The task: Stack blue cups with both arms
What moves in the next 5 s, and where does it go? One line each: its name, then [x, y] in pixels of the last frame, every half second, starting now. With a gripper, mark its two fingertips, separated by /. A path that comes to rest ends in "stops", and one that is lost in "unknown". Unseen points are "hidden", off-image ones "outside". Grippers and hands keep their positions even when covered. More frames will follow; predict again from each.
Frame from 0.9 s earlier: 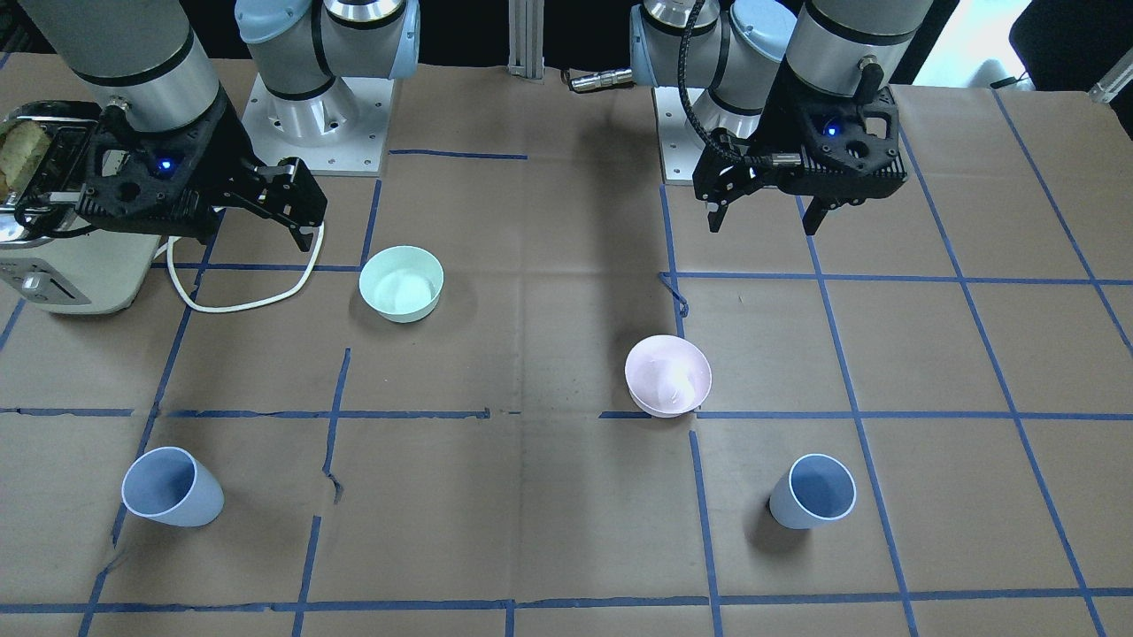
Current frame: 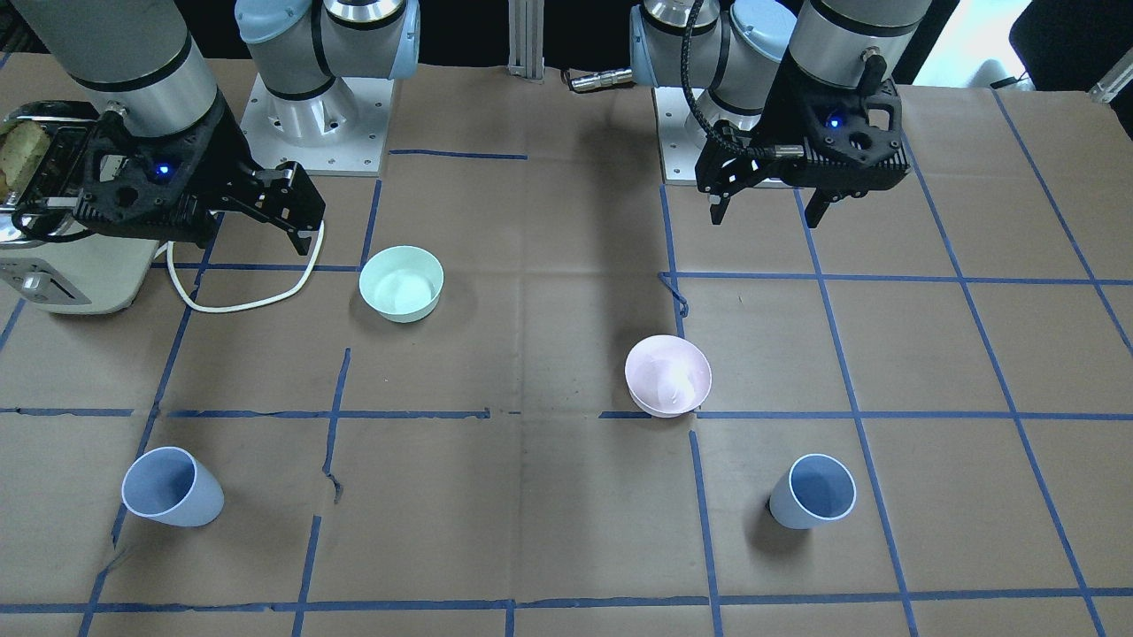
blue cup: [172, 487] [172, 487] [172, 487] [172, 487] [172, 487] [172, 487] [152, 455] [126, 414] [130, 369] [151, 322] [158, 325]
blue cup: [813, 492] [813, 492] [813, 492] [813, 492] [813, 492] [813, 492] [803, 496] [790, 501] [697, 501] [563, 497] [526, 486]
robot's left gripper: [803, 224]/[717, 221] [803, 239]/[718, 235] [812, 348]/[727, 343] [830, 482]/[749, 475] [829, 502]/[756, 498] [813, 495]/[747, 491] [792, 499]/[764, 498] [773, 504]/[770, 504] [642, 514]/[639, 514] [526, 504]/[523, 505] [496, 490]/[491, 490]
robot's right gripper: [300, 255]/[209, 248] [200, 333]/[104, 327] [102, 419]/[0, 421] [99, 464]/[9, 470] [156, 477]/[78, 482] [161, 475]/[99, 478] [128, 478]/[118, 478] [88, 437]/[83, 437] [82, 326]/[77, 326] [109, 315]/[104, 315] [118, 321]/[113, 321]

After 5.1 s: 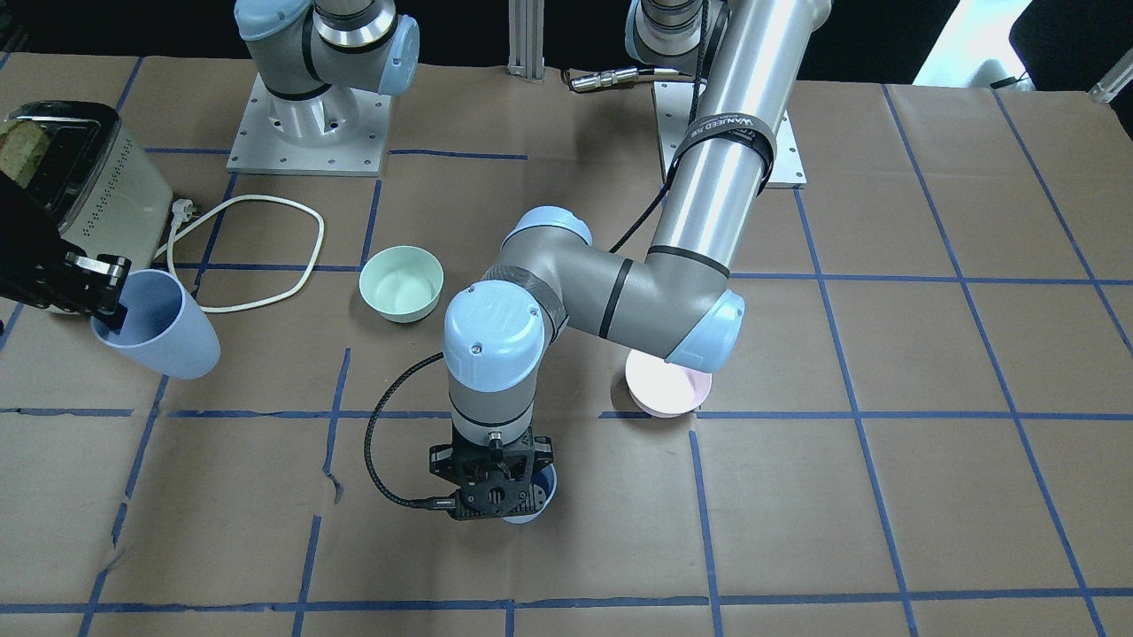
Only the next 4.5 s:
blue cup: [159, 326] [180, 350] [224, 377] [346, 410] [485, 438] [514, 473] stops
robot's left gripper: [496, 488]/[488, 489] [518, 466]/[457, 470] [597, 405]/[512, 408] [776, 322]/[692, 324] [792, 239]/[705, 241] [773, 227]/[687, 227] [773, 227]/[687, 227] [777, 218]/[690, 219] [779, 216]/[692, 218] [790, 216]/[703, 219]
robot's right gripper: [118, 322]/[114, 322] [119, 339]/[114, 338] [183, 373]/[178, 373] [322, 408]/[317, 407] [451, 423]/[447, 422] [480, 457]/[475, 456] [482, 466]/[478, 465] [487, 468]/[476, 465] [488, 452]/[417, 436] [367, 347]/[276, 340]

